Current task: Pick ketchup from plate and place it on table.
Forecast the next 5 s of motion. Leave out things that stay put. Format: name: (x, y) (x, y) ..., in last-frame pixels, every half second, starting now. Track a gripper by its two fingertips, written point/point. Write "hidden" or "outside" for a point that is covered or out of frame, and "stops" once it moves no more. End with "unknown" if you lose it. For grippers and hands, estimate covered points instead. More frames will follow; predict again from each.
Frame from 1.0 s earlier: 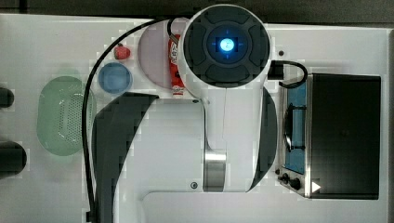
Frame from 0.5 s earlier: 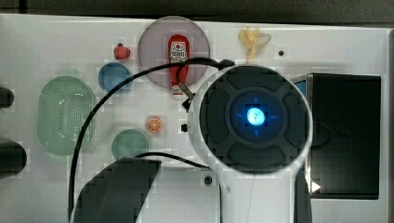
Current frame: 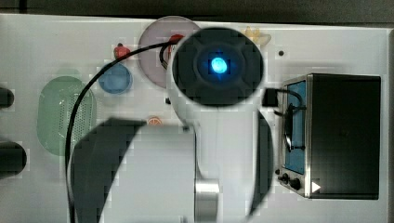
red ketchup bottle: (179, 63) hidden hidden hidden hidden (178, 60) (178, 56) hidden hidden (238, 86) (227, 117)
gripper: (218, 128)/(186, 98) (202, 102)/(173, 86) (201, 90)/(174, 84) (194, 72)/(169, 71) (189, 69)/(165, 68) (186, 67)/(168, 67) (187, 62)/(169, 61) (195, 59)/(174, 54) (222, 62)/(196, 53) (245, 110)/(222, 100) (236, 134)/(218, 124)

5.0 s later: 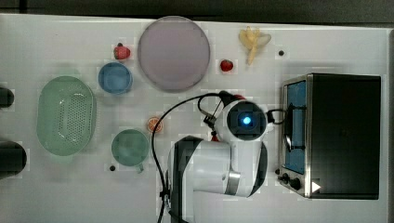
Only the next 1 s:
red ketchup bottle: (227, 120) (211, 125) (201, 128)
gripper: (235, 136)/(217, 126) (216, 137)/(199, 127) (216, 141)/(193, 127)

